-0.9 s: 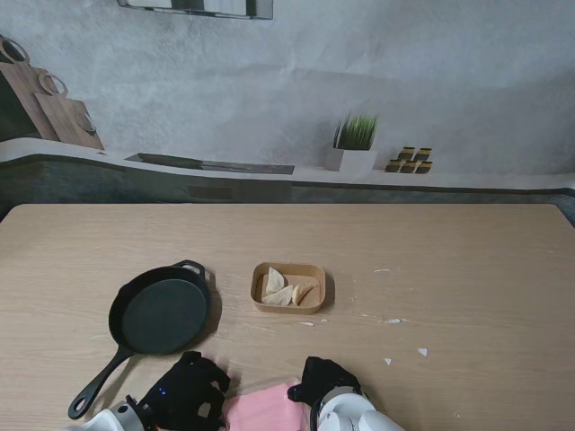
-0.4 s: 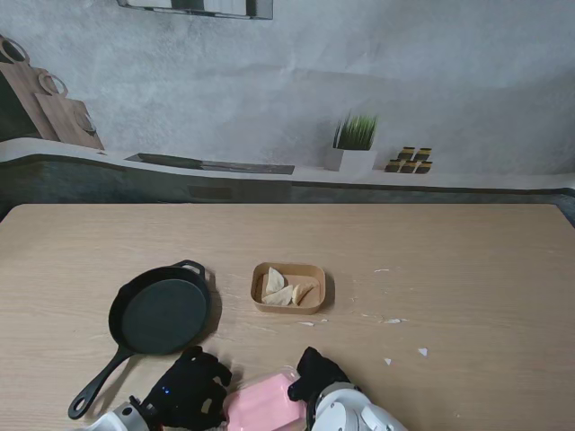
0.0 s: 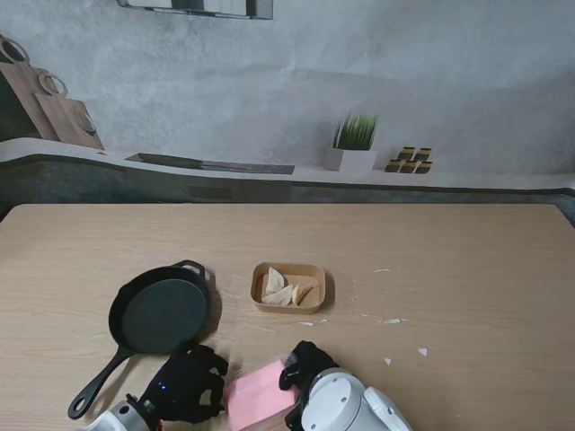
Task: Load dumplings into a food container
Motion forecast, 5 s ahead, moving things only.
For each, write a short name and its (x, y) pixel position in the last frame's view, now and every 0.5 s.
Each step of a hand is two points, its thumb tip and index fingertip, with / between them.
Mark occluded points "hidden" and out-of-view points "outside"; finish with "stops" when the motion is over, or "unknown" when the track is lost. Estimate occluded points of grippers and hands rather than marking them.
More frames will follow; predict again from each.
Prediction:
clear lid with pink top: (264, 394) (281, 375) (285, 316) (287, 269) (289, 270) (287, 271) (286, 272) (282, 270) (284, 272) stops
left hand: (223, 409)/(226, 370) (212, 362)/(215, 338) (217, 330)/(215, 297) (220, 319)/(215, 286) (218, 317)/(212, 285) (217, 316)/(211, 284) stops
right hand: (281, 385)/(291, 358) (292, 365)/(301, 334) (296, 309)/(308, 283) (295, 262)/(305, 246) (296, 263)/(306, 248) (293, 263)/(305, 247) (293, 264)/(305, 248) (288, 262)/(301, 246) (290, 265)/(303, 247) (294, 265)/(307, 247) (297, 268)/(313, 246)

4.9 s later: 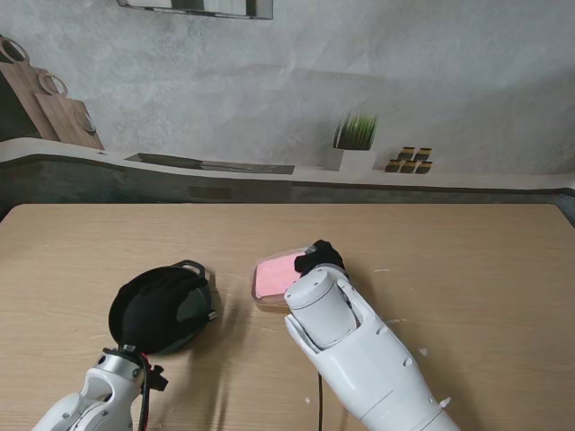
left hand: (215, 314)/(208, 282) (215, 314)/(208, 282) (216, 314)/(213, 285) (255, 310)/(252, 277) (262, 304)/(261, 273) (263, 303)/(261, 274) (260, 296)/(261, 270) (260, 297)/(263, 271) (255, 296)/(257, 263) (243, 288)/(241, 247) (227, 307)/(223, 268)
right hand: (296, 268)/(313, 246) (298, 268)/(315, 245) (304, 265)/(316, 238) (315, 281)/(313, 253) (318, 290)/(314, 263) (317, 292)/(314, 268) (316, 292)/(313, 268) (315, 292)/(312, 268) (314, 289)/(310, 262) (308, 279)/(306, 246) (308, 301)/(306, 267)

